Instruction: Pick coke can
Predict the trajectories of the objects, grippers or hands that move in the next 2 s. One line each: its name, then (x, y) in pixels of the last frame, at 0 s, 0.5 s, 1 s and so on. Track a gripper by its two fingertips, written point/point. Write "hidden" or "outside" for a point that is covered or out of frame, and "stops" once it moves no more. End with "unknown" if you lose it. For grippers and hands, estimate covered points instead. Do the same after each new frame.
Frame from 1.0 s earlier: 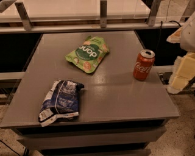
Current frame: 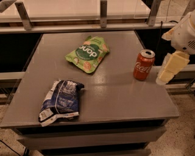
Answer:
red Coca-Cola can: (144, 65) (144, 65) (144, 65) (141, 63) (139, 61)
robot gripper: (159, 82)/(162, 37) (152, 77)/(158, 37) (147, 72)/(154, 41) (143, 68)/(148, 43) (139, 63)/(143, 45)

